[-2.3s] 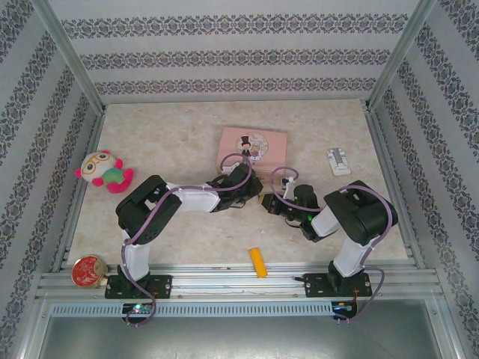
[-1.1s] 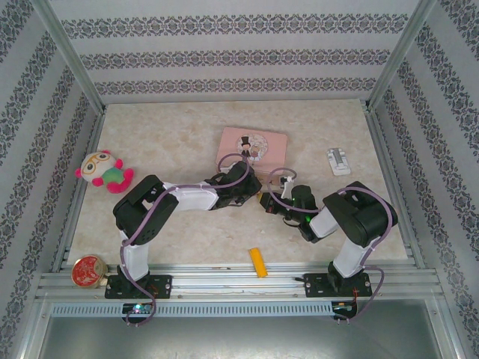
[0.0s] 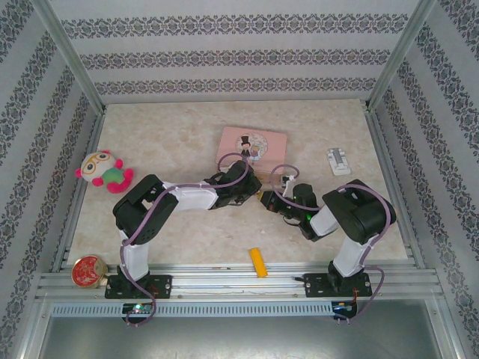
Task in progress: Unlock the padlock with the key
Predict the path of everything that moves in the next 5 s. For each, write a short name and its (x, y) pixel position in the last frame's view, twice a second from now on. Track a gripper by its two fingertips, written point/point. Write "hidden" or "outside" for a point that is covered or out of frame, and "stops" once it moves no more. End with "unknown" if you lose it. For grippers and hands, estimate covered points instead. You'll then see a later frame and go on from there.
small brass padlock: (260, 194) (258, 192) (257, 190) (257, 189) (257, 189) (257, 188) (257, 188) (257, 188) (256, 187) (256, 185) (255, 183)
robot's left gripper: (253, 189)/(258, 185) (251, 188)/(256, 184) (251, 187)/(256, 183) (252, 187)/(256, 183) (252, 186)/(256, 182) (252, 187)/(256, 183) (252, 187)/(257, 182) (253, 186)/(257, 182) (250, 186)/(256, 181) (246, 192)/(259, 180) (241, 179)/(251, 172)
robot's right gripper: (260, 195)/(260, 195) (257, 192)/(258, 192) (258, 190)/(259, 191) (262, 186)/(265, 188) (262, 193)/(268, 194) (260, 192)/(265, 192) (258, 190)/(263, 191) (257, 188)/(260, 189) (256, 188)/(256, 188) (255, 186)/(256, 186) (256, 184)/(256, 184)

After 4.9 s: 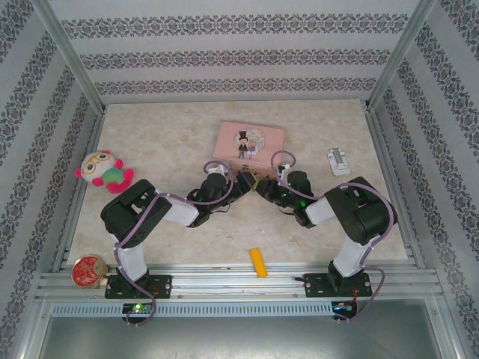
pink tin box with cartoon lid: (249, 150) (249, 149) (249, 148) (249, 147) (250, 150) (253, 157) (257, 159) (250, 159) (244, 159) stops
small brass padlock: (255, 184) (253, 180) (253, 179) (253, 179) (252, 182) (255, 191) (261, 193) (260, 193) (258, 192) (257, 191) hidden
small metal key: (254, 190) (254, 188) (253, 187) (253, 186) (254, 189) (258, 198) (263, 200) (263, 201) (260, 200) (259, 199) hidden
robot's left gripper: (243, 186)/(254, 178) (238, 177)/(246, 171) (243, 179)/(249, 174) (247, 175)/(250, 174) (248, 175)/(249, 174) (254, 188)/(255, 188) (263, 190)/(265, 190) (259, 189)/(261, 189) (255, 190)/(256, 189) stops
robot's right gripper: (255, 185)/(256, 185) (256, 182)/(256, 183) (255, 181)/(256, 182) (254, 182)/(254, 182) (258, 185)/(261, 188) (269, 193)/(272, 196) (282, 180)/(287, 183) (273, 172)/(277, 173) (265, 195)/(271, 194) (261, 207)/(268, 204) (256, 206)/(263, 203)

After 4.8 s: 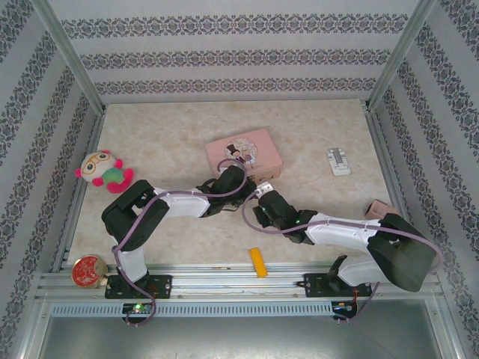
pink tin box with cartoon lid: (244, 159) (244, 159) (243, 158) (243, 157) (242, 156) (240, 154) (239, 153) stops
robot's left gripper: (254, 189)/(255, 188) (254, 189)/(255, 189) (253, 189)/(254, 188) (253, 188)/(254, 188) (254, 188)/(255, 187) (249, 192)/(257, 186) (245, 188)/(254, 181) (246, 180)/(253, 175) (249, 183)/(252, 181) (248, 186)/(254, 182) (238, 191)/(255, 179)
robot's right gripper: (258, 207)/(264, 204) (256, 204)/(261, 201) (257, 200)/(259, 199) (258, 198)/(258, 198) (259, 197)/(259, 197) (260, 193)/(260, 193) (259, 191)/(259, 191) stops

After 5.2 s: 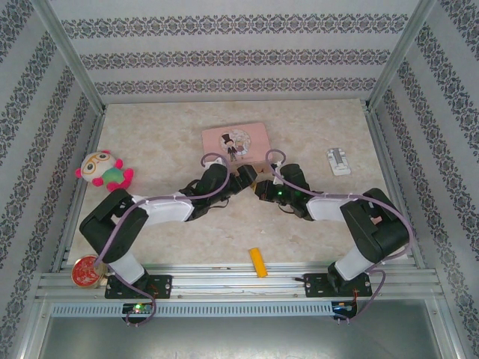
pink tin box with cartoon lid: (237, 150) (237, 149) (237, 149) (237, 149) (237, 149) (237, 149) (237, 150) (240, 153) (245, 160) (251, 165) (252, 166)
small brass padlock: (254, 185) (253, 185) (251, 184) (250, 182) (247, 181) (246, 181) (246, 182) (249, 187) (254, 192) (261, 198) (262, 198)
robot's left gripper: (236, 184)/(253, 172) (230, 182)/(248, 171) (229, 183)/(247, 173) (225, 183)/(243, 172) (224, 184)/(242, 173) (223, 184)/(241, 172) (223, 185)/(241, 173) (210, 182)/(230, 172) (190, 170)/(216, 168) (195, 159)/(223, 161) (205, 167)/(231, 171)
robot's right gripper: (255, 188)/(255, 188) (251, 191)/(252, 191) (249, 190)/(254, 190) (248, 185)/(256, 186) (246, 186)/(255, 186) (245, 187)/(254, 185) (246, 187)/(253, 186) (250, 192)/(255, 192) (254, 198)/(259, 199) (261, 204)/(266, 205) (263, 207)/(268, 208)

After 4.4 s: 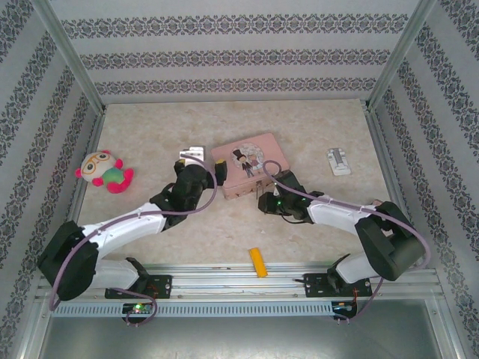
robot's left gripper: (192, 160)/(219, 162) (204, 166)/(230, 171) (202, 172)/(228, 175) (201, 173)/(227, 176) (200, 173)/(226, 175) (200, 173)/(226, 176) (200, 173)/(226, 176) (209, 169)/(235, 172) (209, 172)/(235, 175) stops

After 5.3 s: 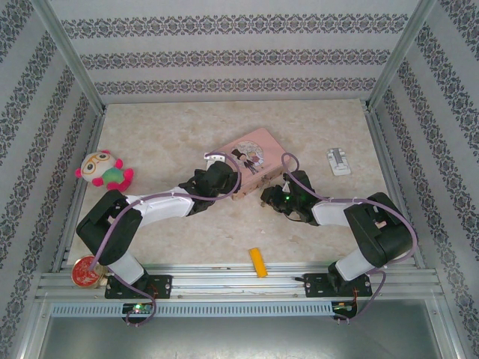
small brass padlock: (265, 193) (265, 192) (266, 190) (266, 188) (266, 185) (267, 183) stops
small metal key: (263, 204) (263, 203) (263, 200) (263, 198) (264, 195) (264, 191) stops
robot's left gripper: (208, 173)/(234, 175) (208, 173)/(234, 175) (208, 173)/(234, 175) (208, 173)/(233, 175) (208, 173)/(233, 175) (208, 173)/(234, 175) (206, 172)/(232, 175) (211, 167)/(237, 170) (236, 155)/(260, 161) (235, 159)/(254, 166) (234, 161)/(253, 167)
robot's right gripper: (262, 196)/(265, 199) (262, 195)/(266, 198) (262, 192)/(265, 195) (263, 190)/(266, 193) (264, 186)/(267, 189) (265, 182)/(268, 186) (268, 179)/(270, 183) (268, 179)/(270, 182) (267, 180)/(269, 183) (268, 179)/(271, 182) (270, 177)/(272, 180)

